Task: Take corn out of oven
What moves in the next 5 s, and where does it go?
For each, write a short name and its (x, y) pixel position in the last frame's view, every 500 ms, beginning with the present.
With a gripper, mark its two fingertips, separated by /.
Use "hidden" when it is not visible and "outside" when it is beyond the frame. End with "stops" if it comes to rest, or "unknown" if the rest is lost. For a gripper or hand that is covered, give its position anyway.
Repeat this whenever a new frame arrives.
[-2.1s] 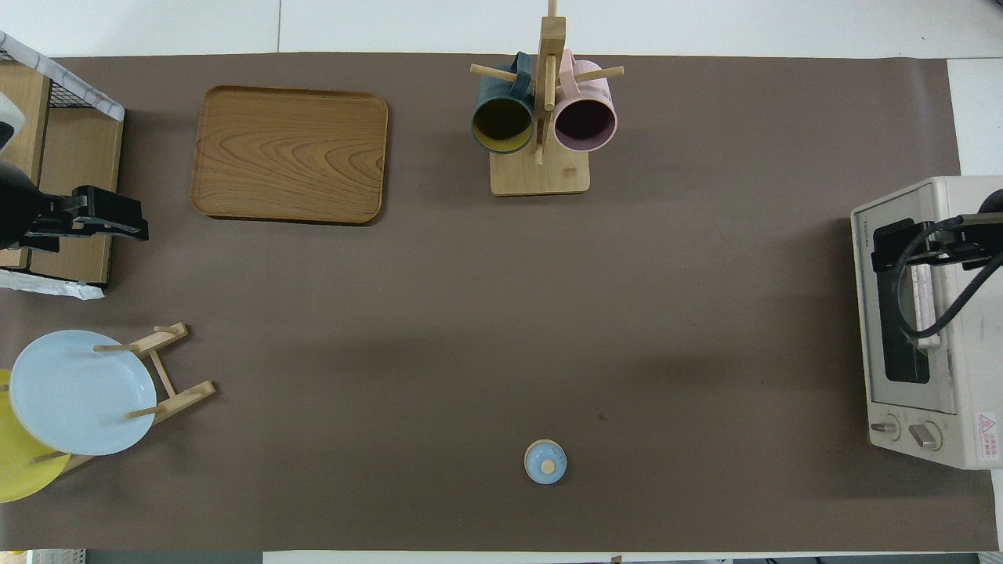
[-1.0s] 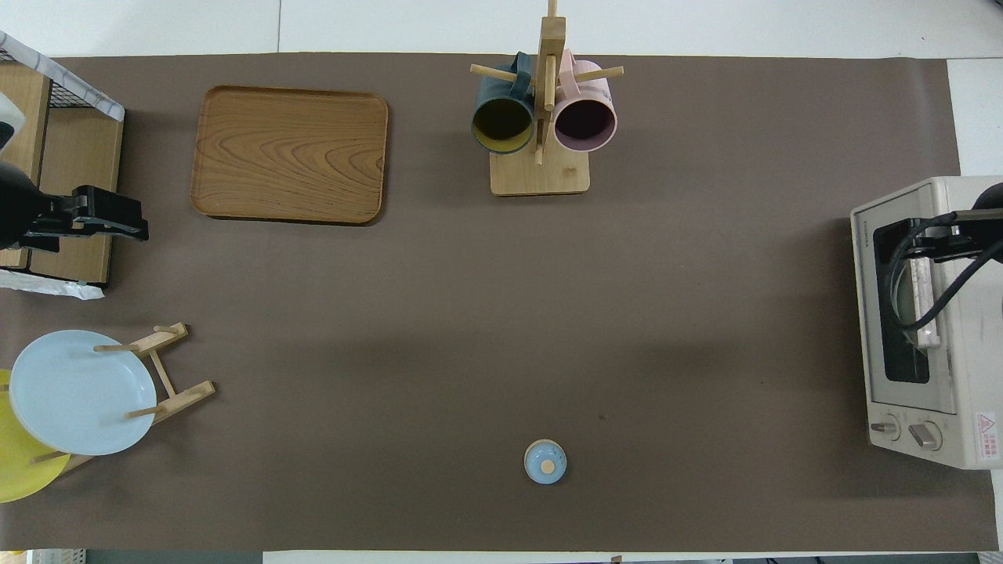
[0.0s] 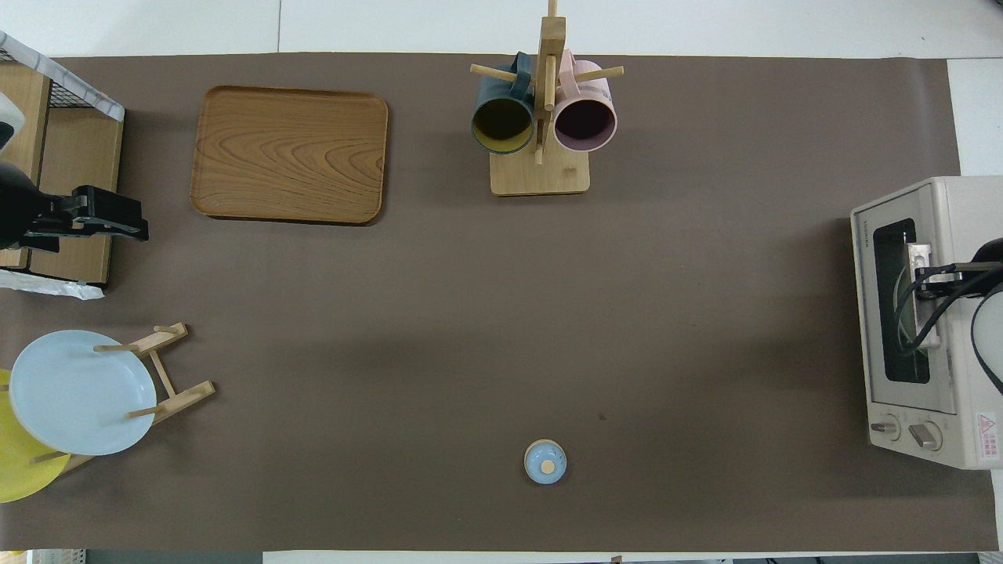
toaster oven door: (904, 301) (899, 301) (867, 302) (836, 304) (820, 307) (814, 307) stops
robot's right gripper: (924, 291)/(923, 291) (911, 291)/(911, 291) (855, 293)/(855, 293) (793, 293)/(792, 293) (762, 296)/(761, 296) (752, 298)/(751, 298) (750, 301)/(749, 301) (735, 287)/(734, 287) (798, 284)/(760, 287) (843, 288)/(794, 291) (837, 307)/(803, 309)

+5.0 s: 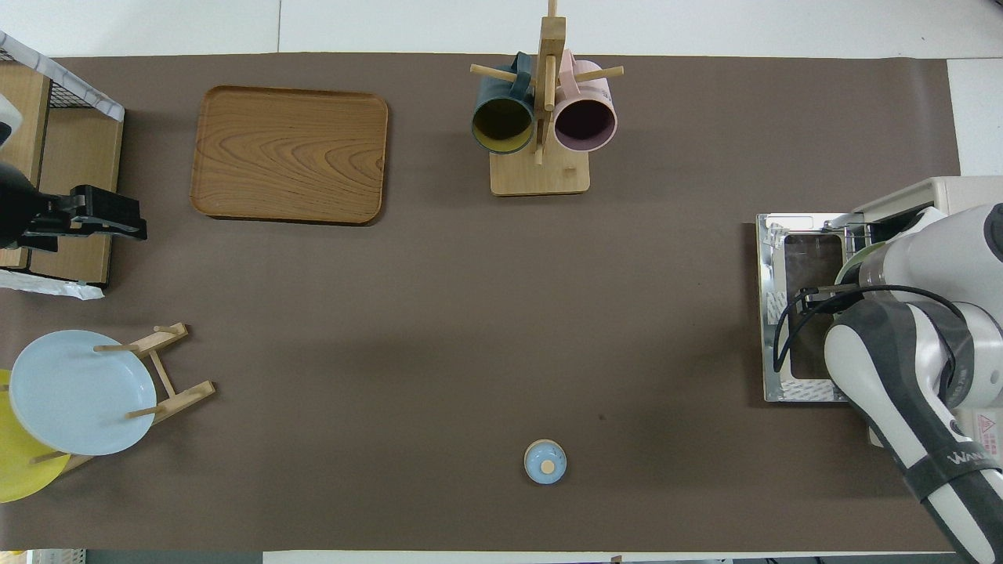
light green plate: (892, 299) (887, 299) (881, 302) hidden (694, 300) (559, 308) (530, 320) stops
yellow corn cob: hidden (891, 298) (885, 301) hidden (704, 298) (570, 309) (544, 321) stops
robot's left gripper: (135, 227)/(50, 239) (134, 227)/(49, 239) (134, 227)/(49, 239) (134, 227)/(49, 239) (134, 224)/(49, 236) (130, 222)/(46, 235) (126, 224)/(43, 236) (128, 226)/(45, 237) (156, 227)/(74, 234) (273, 248)/(199, 245) (440, 272)/(373, 268)
robot's right gripper: (837, 307)/(803, 309) (838, 320)/(816, 321) (829, 321)/(825, 322) (739, 316)/(737, 317) (627, 311)/(625, 311) (502, 315)/(500, 315) (473, 326)/(472, 326) (475, 316)/(452, 318) (523, 306)/(514, 307) (678, 341)/(678, 341) (760, 345)/(759, 345)

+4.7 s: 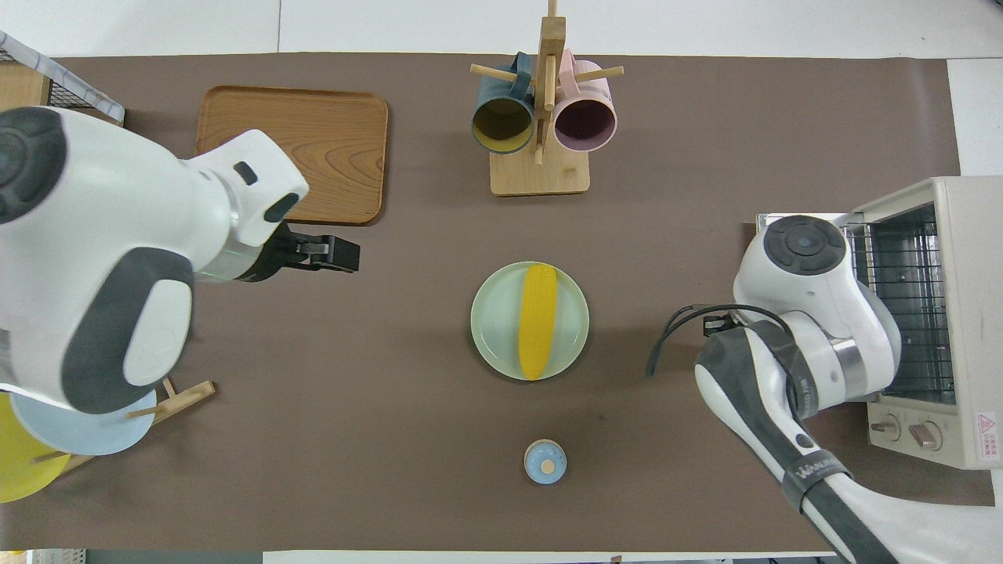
toaster oven door: (812, 307) (812, 307) (812, 307) (812, 307) (816, 306) (849, 303) (884, 301) (901, 301) stops
yellow corn cob: (538, 321) (538, 321) (538, 321) (538, 321) (538, 320) (509, 296) (362, 221) (270, 157) (284, 139) (295, 124) (295, 124)
robot's left gripper: (342, 258)/(271, 255) (489, 281)/(425, 276) (556, 309)/(499, 306) (564, 311)/(509, 308) (561, 321)/(523, 319) (535, 294)/(501, 294) (390, 213)/(354, 219) (291, 153)/(258, 158) (308, 125)/(278, 130) (316, 121)/(270, 127) (311, 111)/(257, 117)
robot's right gripper: (734, 346)/(734, 346) (760, 346)/(759, 346) (750, 345)/(749, 345) (741, 348)/(741, 348) (754, 356)/(754, 356) (827, 354)/(826, 354) (909, 354)/(909, 354) (931, 350)/(931, 350) (942, 328)/(939, 329) (958, 292)/(896, 300) (959, 293)/(869, 302)

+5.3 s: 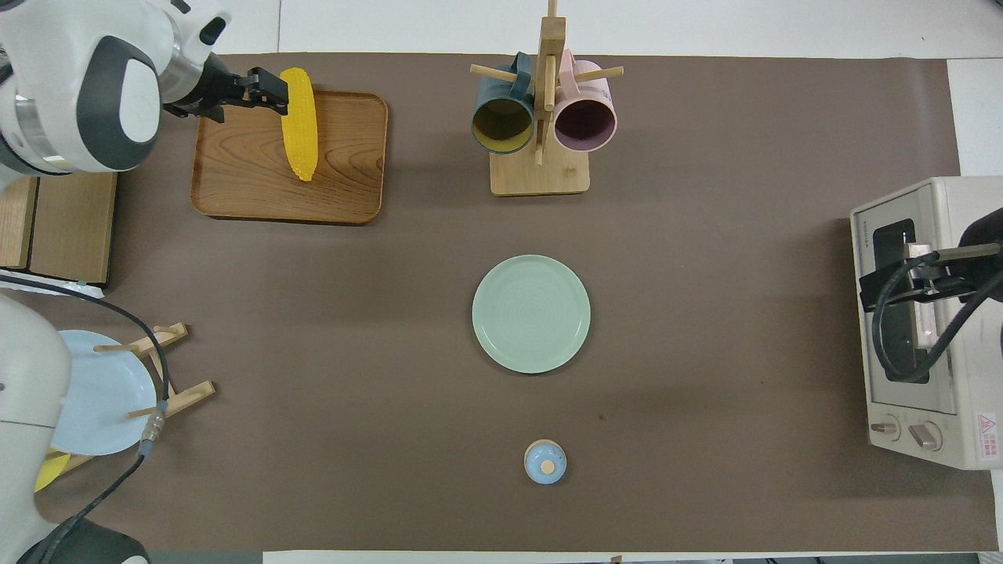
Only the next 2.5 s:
robot's left gripper: (278, 104)/(219, 112) (185, 132)/(110, 141) (134, 211)/(51, 222) (125, 223)/(40, 233) (103, 255)/(11, 265) (117, 260)/(26, 268)
robot's right gripper: (960, 291)/(870, 300) (967, 290)/(877, 298) (975, 288)/(884, 295) stops

